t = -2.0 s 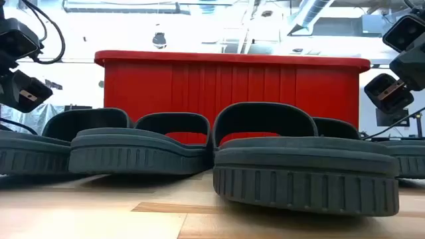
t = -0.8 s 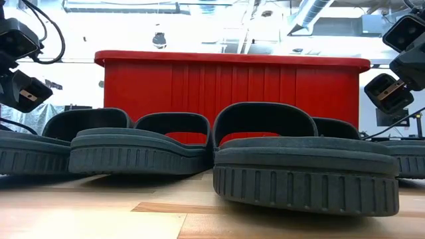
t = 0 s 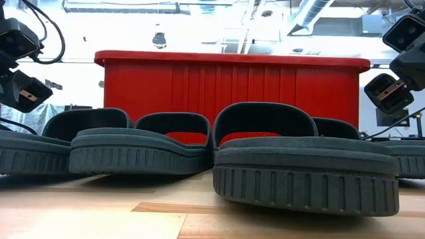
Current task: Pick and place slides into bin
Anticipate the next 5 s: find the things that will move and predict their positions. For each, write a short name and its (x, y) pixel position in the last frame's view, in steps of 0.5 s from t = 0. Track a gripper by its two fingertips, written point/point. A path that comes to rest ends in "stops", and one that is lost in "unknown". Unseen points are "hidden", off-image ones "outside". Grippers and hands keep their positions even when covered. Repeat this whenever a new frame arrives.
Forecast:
robot's left gripper: (8, 101)/outside (8, 101)/outside (65, 85)/(62, 77) (80, 83)/(78, 78) (70, 74)/(66, 66) (34, 17)/(24, 2) outside outside outside outside (7, 106)/outside

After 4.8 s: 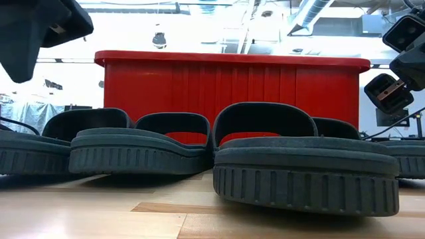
black slide sandal: (58, 143) (54, 149) (54, 149) (47, 146) (40, 143) (75, 105) (121, 57) (167, 10) hidden hidden (181, 12)
black slide sandal: (141, 145) (141, 145) (141, 145) (141, 145) (141, 145) (147, 145) (154, 145) (161, 145) stops
robot's left gripper: (15, 78)/outside outside outside outside outside outside outside outside outside outside outside

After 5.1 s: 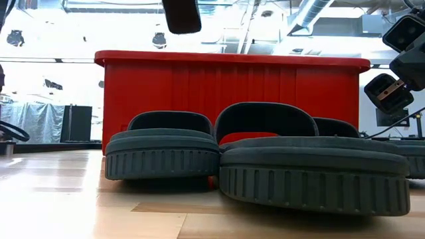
black slide sandal: (181, 12) (179, 54) hidden hidden hidden hidden hidden hidden hidden hidden hidden
robot's left gripper: outside (177, 43)/(177, 43) (169, 85)/(169, 85) (155, 112)/(155, 112) (158, 117)/(158, 117) (158, 117)/(157, 117) (158, 117)/(155, 117) (146, 115)/(143, 117) (173, 70)/(172, 71) outside outside

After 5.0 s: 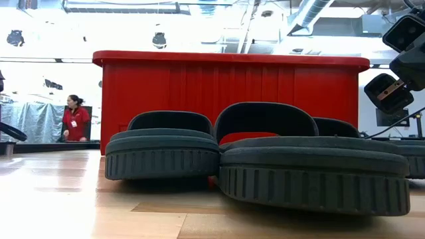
robot's left gripper: outside outside outside outside outside outside (280, 33)/outside (282, 54)/(277, 17) (290, 64)/(293, 54) (260, 73)/(263, 82) (251, 98)/(252, 107)
robot's right gripper: (396, 63)/(396, 63) (396, 63)/(396, 63) (396, 63)/(396, 63) (396, 63)/(396, 63) (396, 63)/(396, 63) (396, 63)/(396, 63) (396, 70)/(396, 70) stops

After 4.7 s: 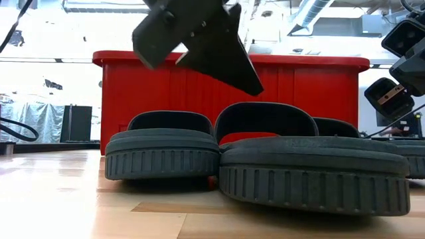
black slide sandal: (163, 145) (162, 145) (160, 145) (154, 145) (148, 145) stops
black slide sandal: (310, 160) (307, 157) (300, 148) (276, 118) (252, 87) (250, 54) (256, 19) (249, 1) (226, 2) (220, 13) (221, 34)
robot's left gripper: (257, 78)/(260, 88) (247, 104)/(247, 114) (244, 114)/(244, 123) (244, 120)/(244, 120) (246, 108)/(246, 108) (248, 52)/(248, 52) outside outside outside outside (223, 26)/(223, 26)

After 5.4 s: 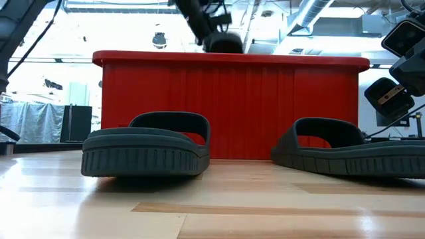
robot's left gripper: (224, 62)/(224, 62) (218, 91)/(218, 91) (206, 105)/(206, 105) (194, 121)/(194, 121) (189, 122)/(189, 122) (189, 124)/(189, 124) (191, 123)/(193, 126) (189, 123)/(192, 128) (191, 120)/(193, 125) (189, 96)/(191, 98) (188, 14)/(190, 7)

